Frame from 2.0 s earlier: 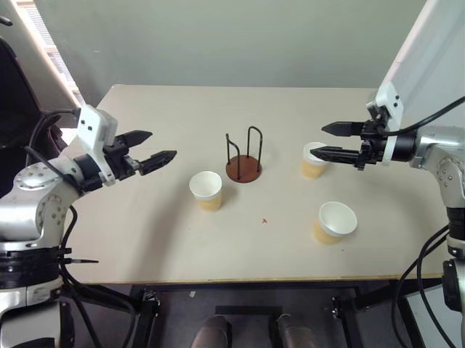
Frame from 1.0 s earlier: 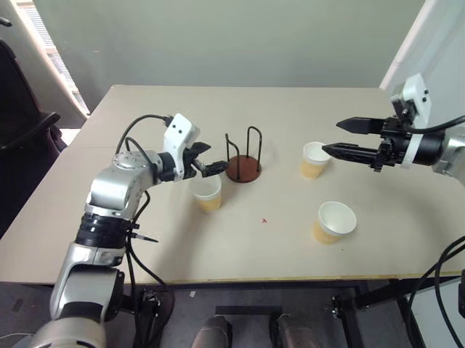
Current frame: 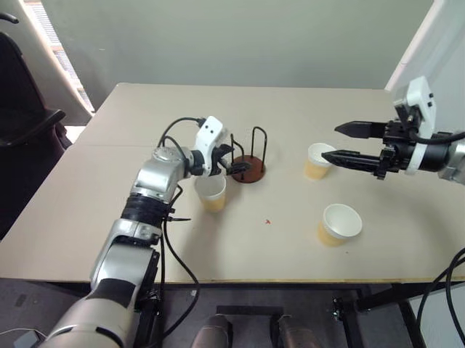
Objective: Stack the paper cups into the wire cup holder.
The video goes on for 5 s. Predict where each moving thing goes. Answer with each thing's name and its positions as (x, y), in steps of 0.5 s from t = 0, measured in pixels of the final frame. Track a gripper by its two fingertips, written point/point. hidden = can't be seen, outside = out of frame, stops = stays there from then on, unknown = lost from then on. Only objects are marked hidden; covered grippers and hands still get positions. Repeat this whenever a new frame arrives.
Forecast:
wire cup holder with wooden base: (249, 159) (251, 159) (251, 159) (251, 159) (257, 165) (271, 181) (284, 197) (286, 205) (284, 207) stops
left gripper: (235, 149)/(251, 165) (246, 148)/(260, 168) (243, 145)/(257, 166) (247, 149)/(259, 167) (256, 161)/(264, 171) (269, 178)/(275, 185) (283, 195)/(286, 199) (276, 198)/(277, 209) (261, 191)/(261, 216) (247, 176)/(249, 207) (239, 165)/(242, 196)
right gripper: (334, 129)/(320, 154) (335, 137)/(322, 163) (338, 136)/(325, 163) (341, 135)/(327, 161) (346, 138)/(333, 165) (358, 146)/(346, 175) (369, 154)/(359, 186) (363, 148)/(353, 181) (348, 137)/(340, 169) (336, 135)/(328, 161) (326, 148)/(321, 165)

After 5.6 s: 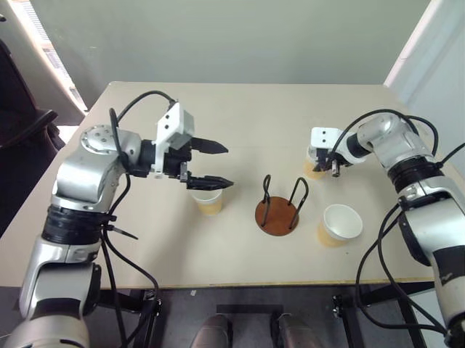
yellow and white paper cup: (318, 160) (303, 138) (287, 154) (284, 175) (276, 200) (276, 200) (276, 200) (277, 200) (278, 200) stops
yellow and white paper cup: (208, 194) (208, 194) (207, 194) (207, 194) (207, 194) (207, 194) (207, 194) (209, 191) (219, 174) (250, 157) (291, 152)
left gripper: (229, 151)/(234, 183) (220, 156)/(226, 187) (219, 156)/(224, 187) (216, 155)/(222, 186) (208, 158)/(212, 192) (200, 176)/(197, 211) (204, 185)/(203, 214) (217, 188)/(217, 203) (219, 179)/(222, 188) (248, 163)/(251, 173) (287, 156)/(291, 170)
right gripper: (315, 162)/(312, 170) (308, 143)/(304, 153) (291, 164)/(289, 173) (287, 177)/(288, 189) (272, 169)/(279, 196) (271, 164)/(277, 194) (269, 162)/(276, 192) (272, 167)/(277, 197) (283, 169)/(287, 197) (307, 165)/(307, 191) (328, 167)/(327, 192)

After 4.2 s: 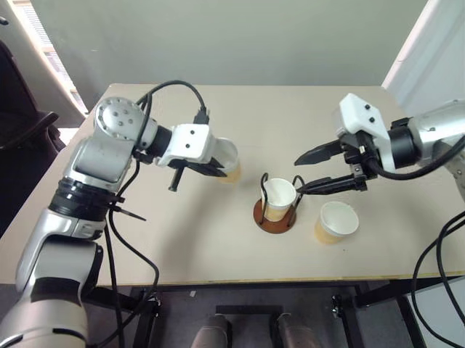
yellow and white paper cup: (225, 160) (266, 155) (290, 159) (288, 175) (288, 183) (288, 189) (288, 194) (288, 197) (286, 197) stops
yellow and white paper cup: (336, 223) (338, 223) (341, 224) (344, 225) (344, 225) (344, 225) (344, 225) (342, 224) (337, 187) (310, 149) (293, 176)
left gripper: (225, 167)/(227, 175) (264, 160)/(267, 172) (286, 163)/(290, 176) (284, 177)/(287, 189) (283, 180)/(284, 194) (274, 164)/(271, 187) (264, 148)/(258, 180) (255, 137)/(247, 175) (241, 138)/(234, 175) (225, 138)/(218, 174) (220, 129)/(213, 167)
right gripper: (294, 164)/(296, 191) (316, 166)/(315, 192) (336, 164)/(334, 191) (347, 158)/(344, 187) (346, 159)/(343, 189) (343, 183)/(340, 210) (339, 206)/(337, 231) (337, 223)/(333, 240) (335, 193)/(327, 203) (312, 155)/(304, 169) (293, 178)/(292, 194)

